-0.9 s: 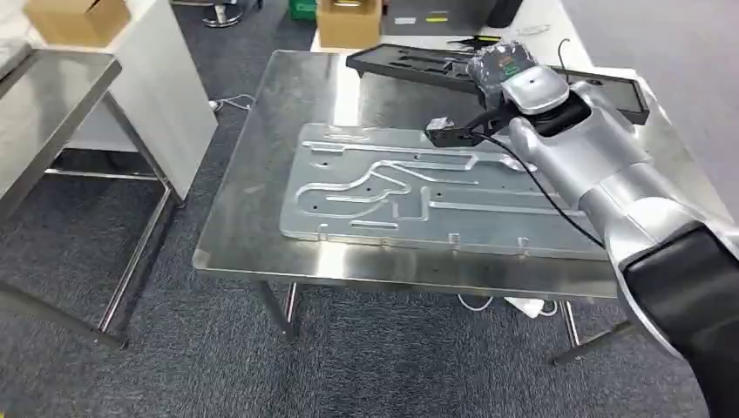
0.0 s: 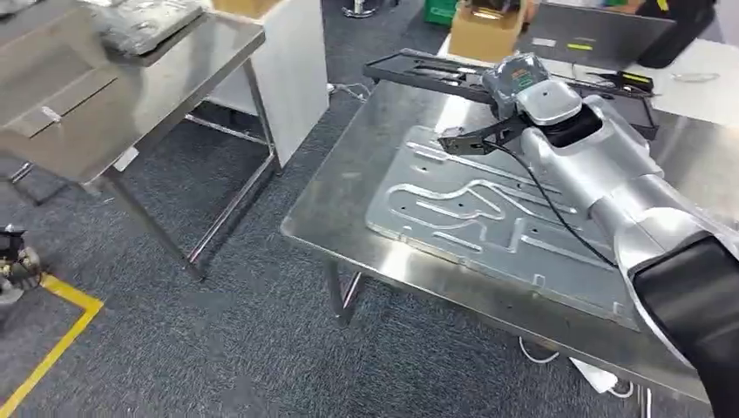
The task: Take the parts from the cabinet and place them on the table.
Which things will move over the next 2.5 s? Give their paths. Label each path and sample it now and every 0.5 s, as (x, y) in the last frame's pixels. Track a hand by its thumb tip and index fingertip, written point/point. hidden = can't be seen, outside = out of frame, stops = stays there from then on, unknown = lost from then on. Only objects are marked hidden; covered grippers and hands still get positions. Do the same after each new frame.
black metal panel with cutouts: (512, 92) (519, 110) (556, 120) (547, 157) (532, 182) (532, 178)
five-fingered robot hand: (499, 98)/(486, 76) (512, 116)/(500, 96) (552, 125)/(542, 104) (588, 134)/(572, 103) (598, 141)/(576, 107) (603, 143)/(579, 109)

